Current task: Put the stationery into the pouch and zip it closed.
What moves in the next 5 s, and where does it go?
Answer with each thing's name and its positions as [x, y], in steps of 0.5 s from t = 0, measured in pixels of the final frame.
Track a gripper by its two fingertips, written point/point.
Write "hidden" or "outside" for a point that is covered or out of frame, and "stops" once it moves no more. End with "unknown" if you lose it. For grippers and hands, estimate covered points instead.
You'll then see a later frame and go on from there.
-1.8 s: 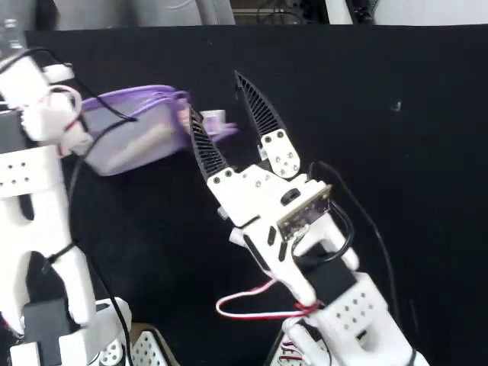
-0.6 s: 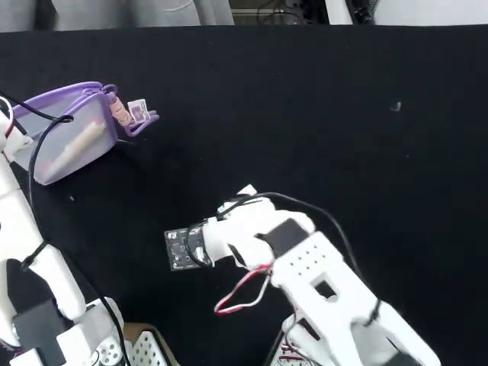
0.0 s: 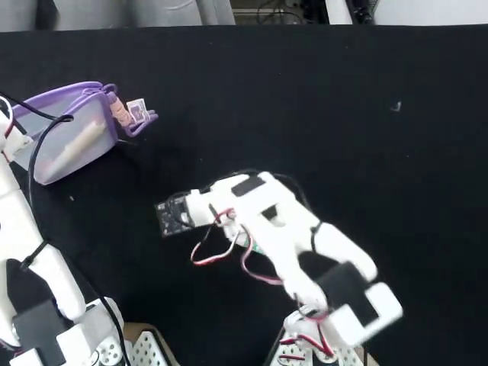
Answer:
purple mesh zipper pouch: [67, 131] [67, 131] [137, 129] [180, 130] [180, 133] [180, 133] [178, 132] [174, 133] [156, 124] stops
white and green eraser: hidden hidden hidden [287, 53] [253, 57] [209, 82] [184, 87] hidden hidden hidden hidden
left gripper: [20, 146]/[24, 149] [20, 146]/[24, 149] [88, 136]/[93, 139] [131, 131]/[135, 134] [133, 133]/[138, 136] [133, 133]/[138, 136] [131, 133]/[136, 136] [127, 137]/[131, 140] [100, 135]/[104, 138] stops
right gripper: [221, 228]/[235, 203] [225, 211]/[232, 199] [254, 118]/[268, 103] [272, 51]/[294, 40] [236, 53]/[264, 47] [191, 77]/[219, 72] [169, 82]/[191, 75] [192, 73]/[232, 59] [243, 62]/[292, 41] [235, 169]/[267, 141] [235, 252]/[251, 222]

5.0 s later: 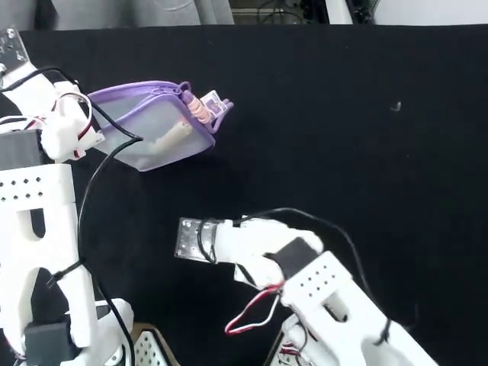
purple mesh zipper pouch: [154, 124] [154, 124] [154, 124] [157, 125] [183, 134] [188, 136] [186, 136] [184, 136] [182, 136] stops
green and white glue stick: hidden hidden hidden [263, 124] [258, 67] [230, 82] [216, 94] [203, 105] [190, 117] [189, 110] [186, 102]
left gripper: [98, 133]/[102, 136] [98, 133]/[102, 136] [98, 133]/[102, 136] [103, 134]/[108, 137] [136, 139]/[140, 142] [146, 143]/[150, 146] [142, 142]/[147, 145] [139, 141]/[143, 144] stops
right gripper: [235, 252]/[251, 222] [235, 211]/[252, 183] [236, 170]/[253, 145] [233, 113]/[252, 93] [239, 47]/[267, 35] [227, 65]/[255, 51] [212, 77]/[238, 63] [196, 89]/[220, 74] [181, 101]/[203, 86] [172, 96]/[193, 81] [167, 83]/[189, 71]

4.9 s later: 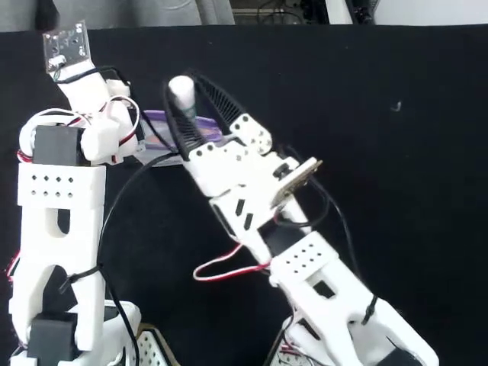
purple mesh zipper pouch: [181, 138] [180, 139] [178, 140] [174, 140] [171, 134] [166, 123] [163, 120] [158, 119] [154, 119] stops
green and white glue stick: [185, 101] [190, 105] [188, 112] [181, 121] [172, 121] [156, 113] [146, 104] [144, 118] [143, 131] [142, 140] [142, 140]
left gripper: [136, 141]/[141, 144] [136, 142]/[141, 145] [135, 142]/[139, 145] [132, 140]/[136, 143] [127, 132]/[132, 135] [118, 118]/[123, 121] [115, 120]/[120, 123] [110, 120]/[115, 123] [106, 121]/[110, 124] stops
right gripper: [166, 82]/[189, 71] [168, 83]/[190, 71] [165, 88]/[186, 76] [157, 99]/[178, 85] [153, 111]/[174, 92] [146, 118]/[166, 99] [127, 101]/[147, 85] [156, 93]/[182, 72] [184, 85]/[216, 59] [198, 90]/[232, 62] [191, 112]/[218, 90]

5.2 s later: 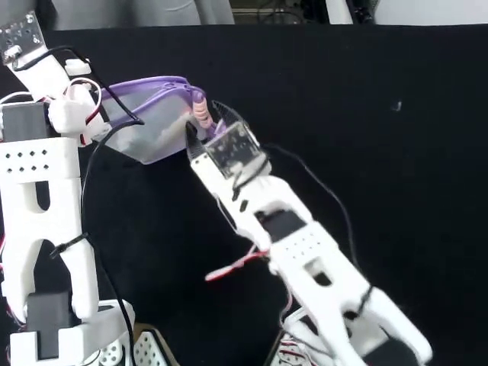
purple mesh zipper pouch: [150, 118] [150, 118] [150, 118] [150, 118] [153, 116] [156, 115] [159, 113] [171, 108] [202, 104] [192, 127] [185, 141]
white and green eraser: hidden hidden hidden hidden hidden hidden [134, 142] [141, 137] [169, 131] hidden hidden
green and white glue stick: [142, 140] [142, 140] [142, 140] [142, 140] [143, 138] [143, 136] [144, 134] [150, 129] [181, 119] [177, 131] hidden
left gripper: [103, 123]/[108, 126] [103, 123]/[108, 126] [103, 123]/[108, 126] [103, 123]/[108, 126] [104, 104]/[112, 110] [105, 86]/[116, 94] [107, 67]/[120, 79] [100, 73]/[115, 85] [138, 108]/[149, 115] [150, 115]/[160, 120] [143, 102]/[154, 106]
right gripper: [188, 121]/[213, 101] [197, 111]/[210, 99] [197, 110]/[211, 99] [189, 115]/[213, 95] [190, 104]/[211, 86] [191, 92]/[208, 78] [192, 81]/[206, 69] [216, 62]/[227, 51] [239, 54]/[249, 44] [213, 97]/[223, 87] [198, 113]/[207, 104]

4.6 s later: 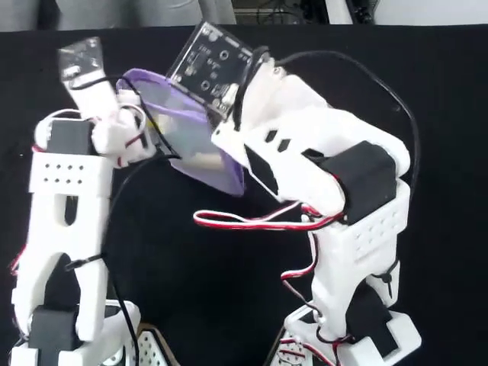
purple mesh zipper pouch: [188, 133] [185, 143] [182, 154] [176, 161] [168, 162] [169, 162] [160, 160] [164, 159] [172, 156] [172, 146] [173, 145]
left gripper: [150, 115]/[160, 120] [141, 98]/[152, 103] [131, 82]/[144, 86] [124, 103]/[146, 107] [120, 182]/[163, 184] [149, 178]/[193, 188] [139, 156]/[176, 158] [144, 159]/[169, 157] [159, 169]/[175, 168] [158, 167]/[170, 169] [159, 169]/[171, 171]
right gripper: [206, 108]/[215, 98] [196, 114]/[204, 105] [186, 121]/[194, 112] [176, 123]/[184, 114] [168, 119]/[175, 111] [168, 119]/[175, 111] [167, 120]/[175, 111] [172, 117]/[179, 108] [179, 112]/[187, 103] [185, 84]/[193, 77] [189, 50]/[196, 43]

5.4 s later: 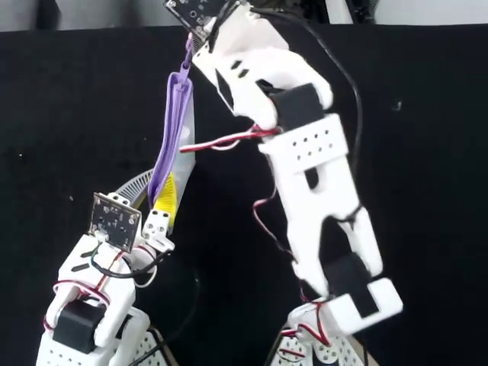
purple mesh zipper pouch: [174, 143] [196, 134] [218, 124] [239, 114] [204, 126] stops
white and green eraser: hidden hidden hidden [197, 135] [184, 151] stops
green and white glue stick: hidden hidden hidden [216, 124] [191, 128] stops
left gripper: [159, 169]/[172, 171] [142, 169]/[161, 169] [124, 169]/[151, 166] [106, 169]/[140, 164] [104, 165]/[137, 160] [104, 166]/[137, 160] [108, 175]/[131, 171] [113, 184]/[125, 182] [115, 198]/[121, 197] [114, 217]/[119, 215] [115, 226]/[120, 225]
right gripper: [190, 37]/[197, 30] [185, 39]/[193, 32] [181, 41]/[188, 34] [176, 43]/[184, 36] [152, 77]/[159, 70] [151, 91]/[168, 67] [213, 64]/[228, 47] [275, 37]/[288, 26] [316, 42]/[328, 36] [325, 95]/[337, 90] [319, 146]/[330, 142]

